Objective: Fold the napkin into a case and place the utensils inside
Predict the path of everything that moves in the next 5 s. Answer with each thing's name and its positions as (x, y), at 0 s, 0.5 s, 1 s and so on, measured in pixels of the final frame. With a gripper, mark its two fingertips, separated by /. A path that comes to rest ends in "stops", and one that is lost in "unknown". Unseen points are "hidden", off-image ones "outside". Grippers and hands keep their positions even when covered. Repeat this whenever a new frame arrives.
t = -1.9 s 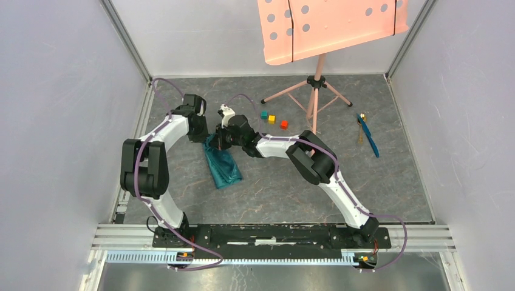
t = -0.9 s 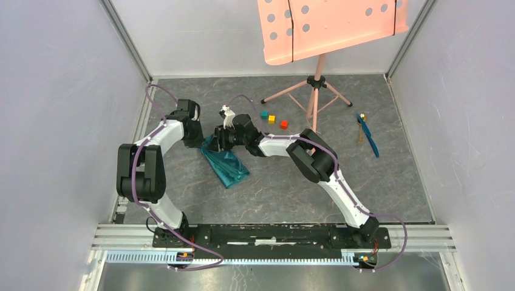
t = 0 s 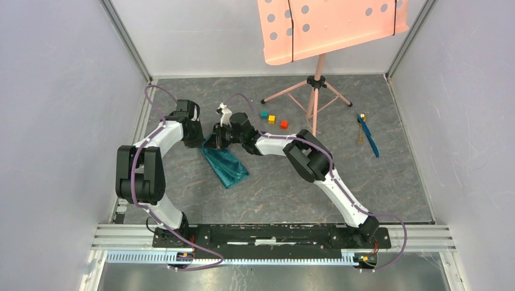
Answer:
robot's right gripper: (205, 146)/(205, 146) (203, 148)/(206, 146) (212, 147)/(216, 146) (212, 138)/(213, 138) (212, 141)/(213, 141) (210, 143)/(211, 143) (209, 145)/(210, 145) (207, 148)/(207, 148) (202, 147)/(203, 146) (212, 146)/(213, 145) (208, 145)/(208, 145)

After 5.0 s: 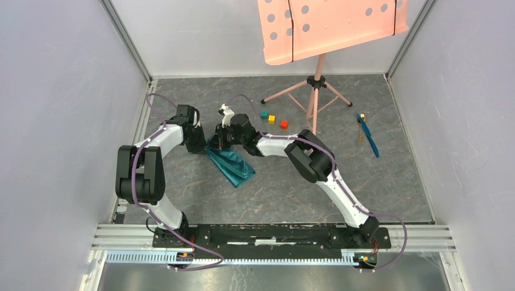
robot's left gripper: (207, 152)/(207, 152) (207, 153)/(209, 152) (203, 144)/(205, 143) (209, 147)/(211, 146) (200, 137)/(203, 135) (212, 171)/(214, 168) (218, 173)/(220, 169) stops
robot's right gripper: (208, 146)/(208, 146) (208, 148)/(209, 148) (215, 149)/(216, 148) (214, 158)/(214, 158) (213, 162)/(220, 152) (228, 166)/(234, 156) (231, 173)/(235, 163) (231, 172)/(236, 161) (231, 168)/(235, 159) (233, 170)/(236, 163) (233, 166)/(233, 166)

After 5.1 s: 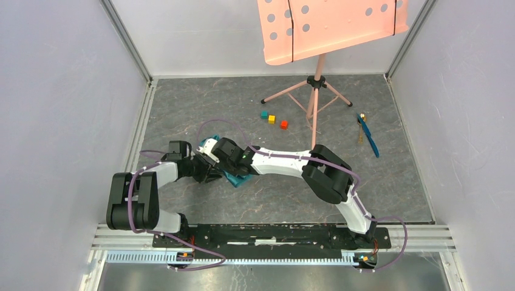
teal napkin: (228, 162) (227, 166) (226, 167) (227, 167) (227, 166) (227, 166) (225, 166) (222, 166) (219, 168) (214, 176) (209, 184)
robot's left gripper: (221, 175)/(223, 173) (225, 176)/(225, 175) (225, 176)/(225, 176) (210, 169)/(212, 165) (216, 153)/(217, 152) (215, 156)/(215, 156) (214, 157)/(214, 157) (214, 157)/(214, 156) (198, 144)/(201, 140) (177, 135)/(184, 129) (168, 133)/(176, 128)
robot's right gripper: (231, 166)/(231, 166) (228, 170)/(228, 170) (226, 173)/(226, 173) (228, 172)/(228, 172) (228, 172)/(228, 172) (222, 174)/(228, 166) (216, 173)/(223, 162) (220, 174)/(226, 167) (222, 169)/(222, 169) (210, 181)/(210, 181) (200, 189)/(200, 189)

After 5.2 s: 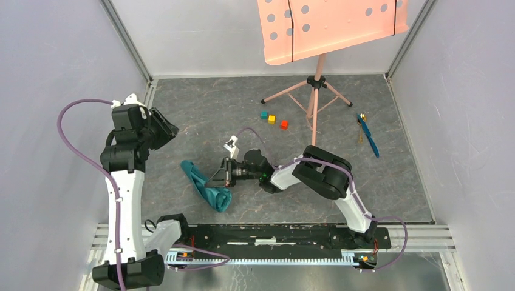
teal napkin: (207, 188) (223, 180) (228, 178) (228, 179) (227, 177) (224, 174) (225, 172) (236, 161) (239, 158) stops
robot's left gripper: (169, 134)/(177, 128) (178, 133)/(185, 129) (207, 147)/(212, 143) (212, 153)/(216, 150) (216, 152)/(220, 149) (211, 144)/(217, 141) (214, 149)/(220, 146) (215, 150)/(221, 147) (221, 144)/(227, 140) (225, 157)/(231, 153) (229, 145)/(234, 141)
robot's right gripper: (206, 185)/(206, 185) (230, 179)/(230, 179) (241, 170)/(247, 166) (237, 194)/(240, 188) (248, 188)/(250, 185) (240, 194)/(243, 188) (237, 204)/(240, 197) (259, 165)/(266, 160) (255, 167)/(265, 160) (249, 171)/(258, 166) (250, 173)/(259, 168)

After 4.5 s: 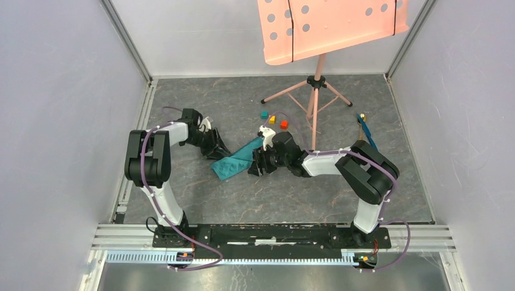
teal napkin: (239, 158) (240, 158) (242, 160) (249, 167) stops
robot's left gripper: (225, 158)/(231, 154) (229, 143)/(235, 140) (251, 148)/(256, 145) (249, 152)/(255, 147) (226, 167)/(233, 161) (225, 162)/(232, 155) (224, 160)/(231, 153) (218, 148)/(228, 142) (215, 117)/(230, 114) (228, 131)/(239, 127) (235, 133)/(244, 130)
robot's right gripper: (249, 171)/(258, 166) (251, 174)/(259, 168) (268, 157)/(280, 149) (276, 163)/(287, 153) (244, 168)/(251, 163) (253, 164)/(261, 158) (256, 173)/(264, 167) (259, 170)/(269, 160) (329, 135)/(355, 129) (372, 136)/(388, 137) (364, 137)/(374, 137)

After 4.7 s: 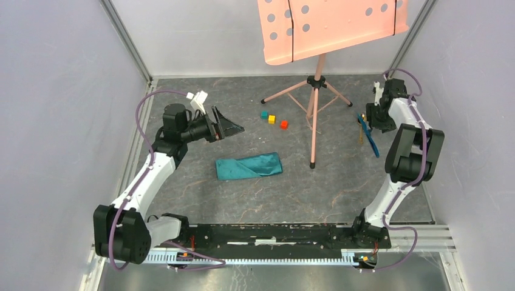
blue knife: (369, 136) (365, 139) (362, 143) (356, 147) (349, 151) (342, 154) (331, 154) (318, 152) (306, 150) (291, 165) (284, 176)
gold spoon: (361, 128) (360, 129) (358, 131) (358, 134) (358, 137) (357, 141) hidden hidden hidden (357, 141) (357, 141)
robot's left gripper: (233, 132)/(243, 129) (235, 134)/(244, 131) (247, 143)/(252, 135) (239, 141)/(248, 133) (236, 151)/(247, 145) (261, 166)/(272, 168) (307, 174)/(323, 180) (313, 176)/(325, 180) (306, 179)/(306, 179) (270, 192)/(270, 192) (266, 201)/(266, 201)
robot's right gripper: (369, 132)/(381, 132) (364, 141)/(370, 141) (361, 145)/(362, 145) (356, 156)/(356, 156) (350, 169)/(351, 169) (340, 161)/(340, 162) (331, 160)/(332, 160) (326, 158)/(327, 158) (320, 158)/(327, 162) (300, 173)/(307, 147) (287, 186)/(278, 165)

